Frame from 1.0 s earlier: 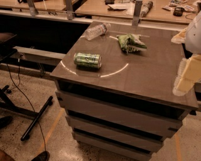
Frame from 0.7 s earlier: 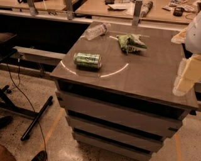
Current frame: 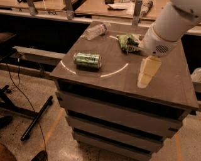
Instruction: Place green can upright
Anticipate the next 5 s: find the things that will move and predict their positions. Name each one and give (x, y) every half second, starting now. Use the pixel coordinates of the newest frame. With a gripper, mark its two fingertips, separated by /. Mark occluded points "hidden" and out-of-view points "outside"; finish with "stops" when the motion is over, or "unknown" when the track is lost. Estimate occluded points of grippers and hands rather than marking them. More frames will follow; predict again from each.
green can: (88, 61) (88, 61) (88, 61) (88, 61) (88, 61) (88, 60) (88, 60) (88, 59) (89, 56) (93, 50) (96, 44)
robot gripper: (141, 86)/(139, 46) (121, 81)/(122, 44) (100, 76)/(105, 43) (92, 76)/(97, 44) (84, 75)/(90, 45) (79, 74)/(84, 47) (78, 70)/(83, 49) (77, 66)/(81, 51) (78, 62)/(81, 48) (80, 54)/(84, 41) (83, 46)/(88, 34)

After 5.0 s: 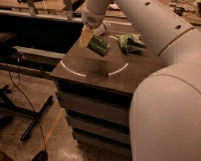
green can: (96, 44) (98, 44) (100, 44) (97, 47) (98, 47) (101, 47) (105, 47) (106, 48) (102, 53) (100, 57) (99, 61)
robot gripper: (83, 46)/(88, 34) (84, 45)/(89, 33) (86, 44)/(91, 32) (85, 44)/(89, 33) (88, 39)/(91, 30) (92, 40)/(97, 30) (97, 40)/(102, 30) (98, 42)/(105, 31) (94, 47)/(101, 36) (90, 55)/(99, 37) (86, 63)/(98, 39)

